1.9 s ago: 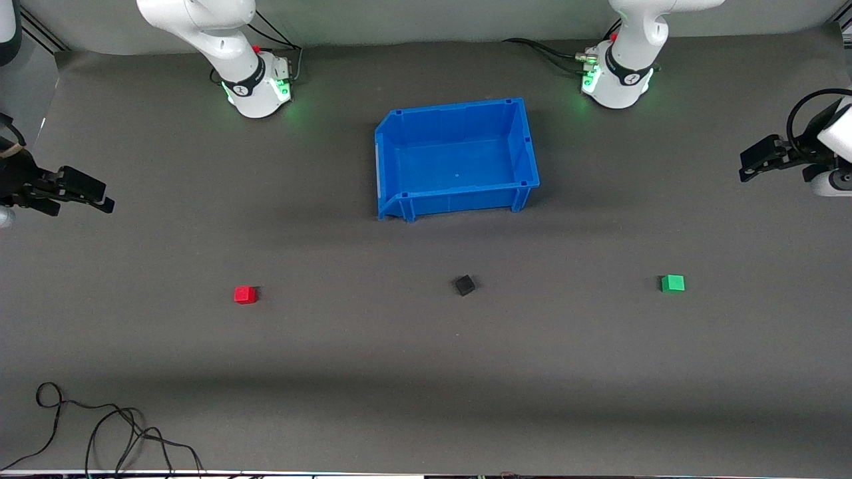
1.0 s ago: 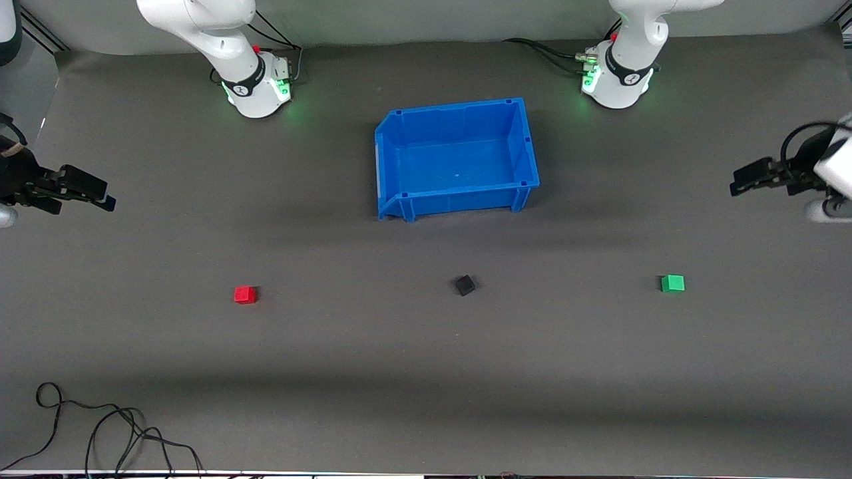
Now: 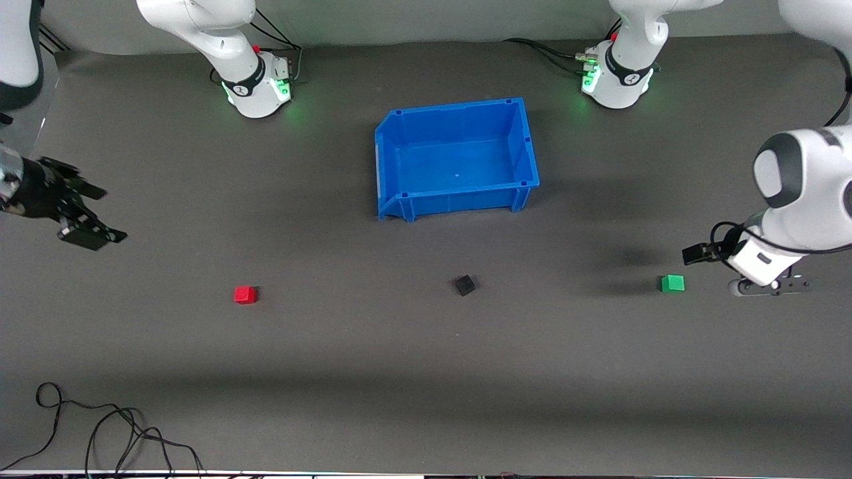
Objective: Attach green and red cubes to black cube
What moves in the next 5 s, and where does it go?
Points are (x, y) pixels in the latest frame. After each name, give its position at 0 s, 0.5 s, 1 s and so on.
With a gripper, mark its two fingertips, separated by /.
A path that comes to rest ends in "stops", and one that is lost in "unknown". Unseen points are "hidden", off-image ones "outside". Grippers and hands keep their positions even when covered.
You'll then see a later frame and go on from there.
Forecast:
red cube: (245, 294) (245, 294) (245, 294) (245, 294) (245, 294) (247, 298) (268, 301) (337, 291) (398, 289) (420, 290) (429, 290)
green cube: (674, 283) (674, 283) (674, 283) (674, 283) (671, 282) (660, 288) (636, 298) (601, 298) (545, 291) (505, 284) (487, 279)
robot's left gripper: (687, 261)/(728, 258) (664, 279)/(701, 278) (655, 283)/(687, 284) (657, 291)/(685, 292) (662, 294)/(678, 295) (664, 297)/(679, 296) (638, 314)/(648, 304) (606, 311)/(610, 297) (550, 302)/(550, 287) (507, 294)/(505, 280) (494, 285)/(490, 272)
robot's right gripper: (103, 197)/(122, 236) (167, 242)/(171, 285) (211, 271)/(208, 309) (234, 280)/(231, 315) (241, 281)/(239, 313) (244, 291)/(243, 305) (263, 297)/(262, 313) (338, 285)/(339, 301) (401, 283)/(400, 298) (424, 285)/(426, 299) (422, 287)/(425, 301)

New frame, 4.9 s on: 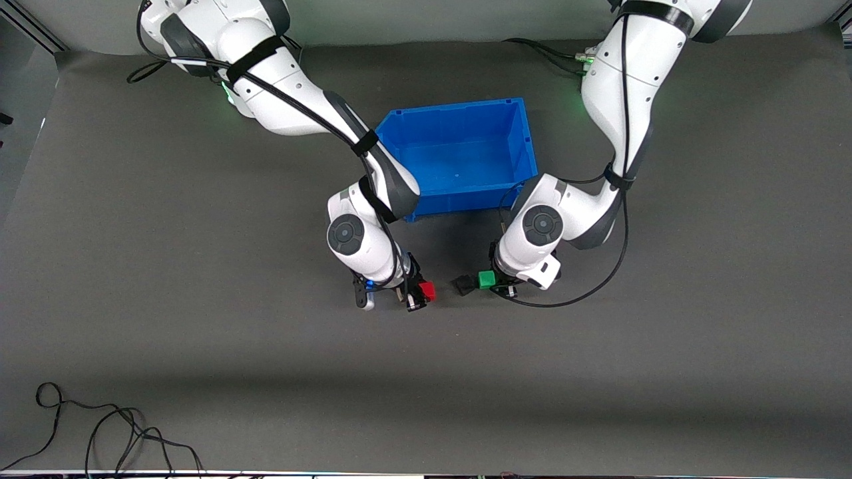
red cube: (426, 290) (436, 290) (446, 290) (455, 290) (453, 289) (453, 287) (453, 285) (451, 291) stops
robot's left gripper: (495, 288)/(492, 274) (493, 285)/(489, 271) (490, 285)/(485, 271) (489, 285)/(484, 271) (492, 286)/(486, 273) (491, 289)/(485, 276) (490, 291)/(484, 278) (488, 293)/(482, 280) (498, 307)/(488, 274) (556, 308)/(557, 269) (631, 290)/(644, 249)
robot's right gripper: (424, 287)/(426, 301) (426, 291)/(430, 305) (446, 289)/(450, 302) (450, 287)/(455, 300) (447, 287)/(451, 300) (446, 285)/(451, 298) (448, 282)/(452, 296) (442, 274)/(452, 305) (402, 274)/(410, 312) (333, 258)/(348, 298) (235, 232)/(262, 263)

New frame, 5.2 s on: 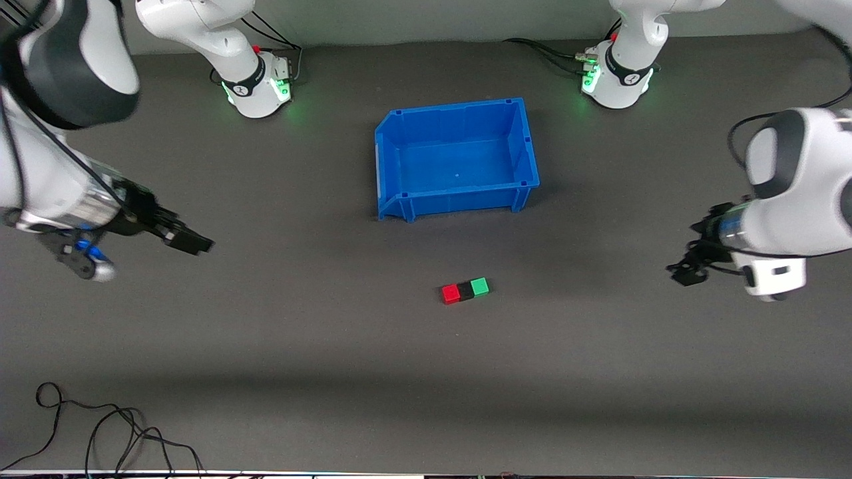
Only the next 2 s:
robot's left gripper: (670, 269)/(692, 231) (694, 257)/(724, 223) (718, 220)/(766, 203) (742, 202)/(796, 191) (735, 183)/(793, 185)
robot's right gripper: (178, 221)/(210, 246) (82, 201)/(130, 210) (64, 197)/(114, 199) stops

